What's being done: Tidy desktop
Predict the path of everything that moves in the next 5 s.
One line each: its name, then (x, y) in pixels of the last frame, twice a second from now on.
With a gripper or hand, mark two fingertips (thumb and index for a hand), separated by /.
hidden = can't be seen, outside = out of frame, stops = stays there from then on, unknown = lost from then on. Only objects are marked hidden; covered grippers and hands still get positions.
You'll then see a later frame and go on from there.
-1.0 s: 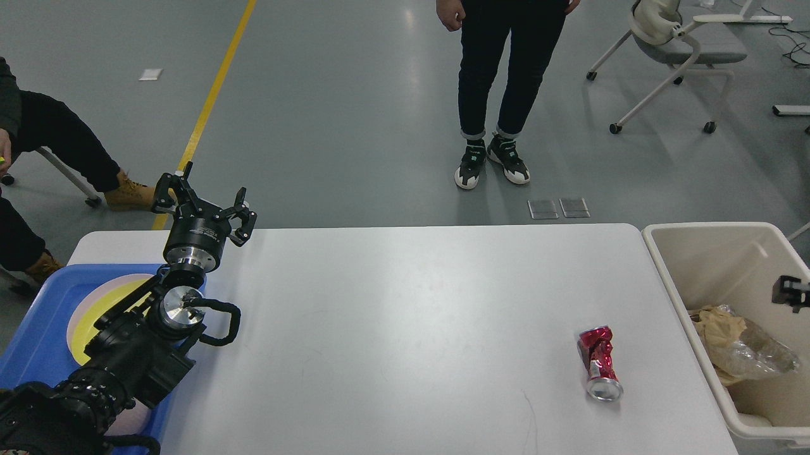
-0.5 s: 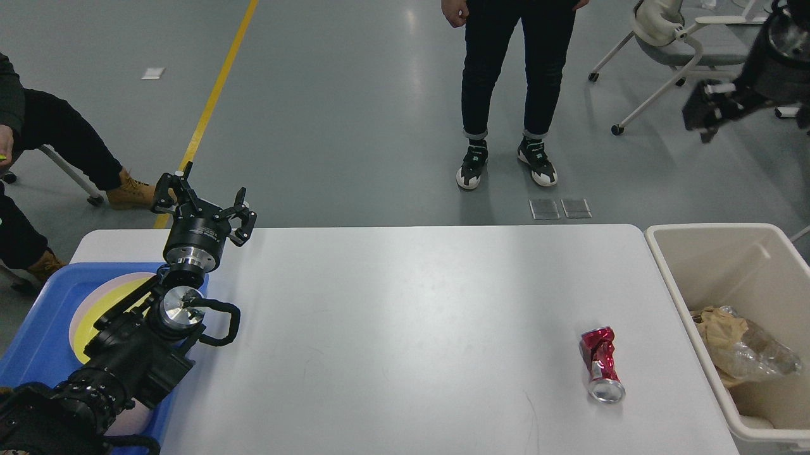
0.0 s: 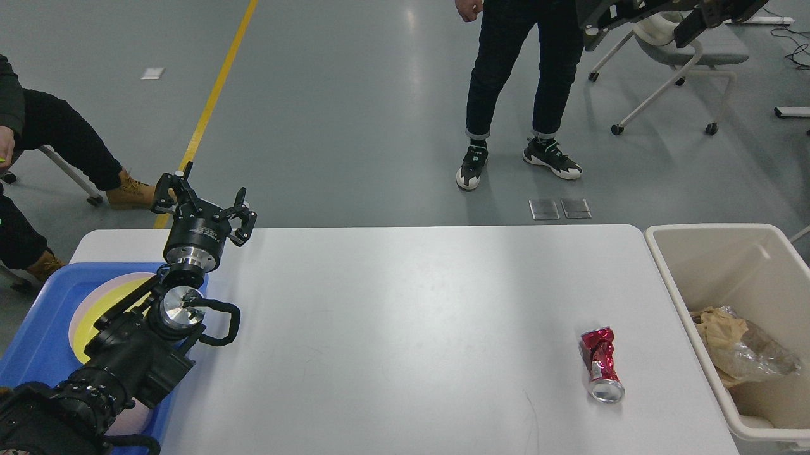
crushed red soda can: (602, 364) (602, 364) (602, 364) (602, 364) (602, 364) (603, 363) (612, 354) (644, 313) (708, 174) (730, 105) hidden
seated person's hand: (9, 157)/(3, 171) (6, 158)/(3, 175) (6, 160)/(3, 177) (6, 162)/(4, 178) (9, 159)/(12, 175) (9, 158)/(4, 173) (6, 160)/(6, 174) (6, 159)/(7, 173) (4, 162)/(5, 176) (6, 162)/(13, 177) (11, 156)/(24, 171)
standing person's left hand (as seen): (480, 10)/(472, 20) (576, 29)/(573, 39) (634, 52)/(637, 62) (692, 75)/(701, 84) outside outside outside outside outside outside outside
robot's right gripper: (593, 33)/(677, 29) (626, 247)/(702, 232) (596, 307)/(660, 302) (580, 352)/(637, 351) (571, 365)/(624, 364) (592, 379)/(623, 379) (607, 387)/(607, 387) (647, 337)/(647, 337) (699, 164)/(699, 164) (797, 131)/(797, 131) outside

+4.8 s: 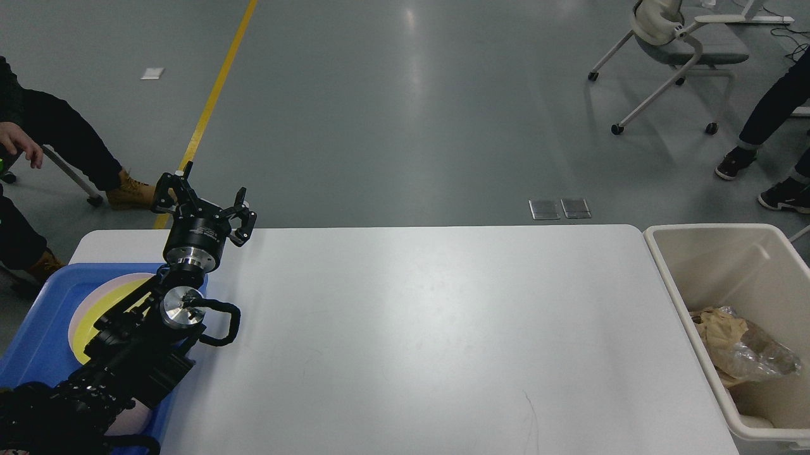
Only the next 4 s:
seated person's hand: (14, 152)/(32, 166) (5, 164)/(9, 181) (5, 162)/(4, 178) stops
robot's right gripper: outside (806, 346)/(806, 346) (773, 370)/(773, 370) (743, 365)/(793, 367) (739, 359)/(800, 364) (739, 314)/(803, 324) (759, 137)/outside (681, 134)/(717, 173) (575, 151)/(582, 199)

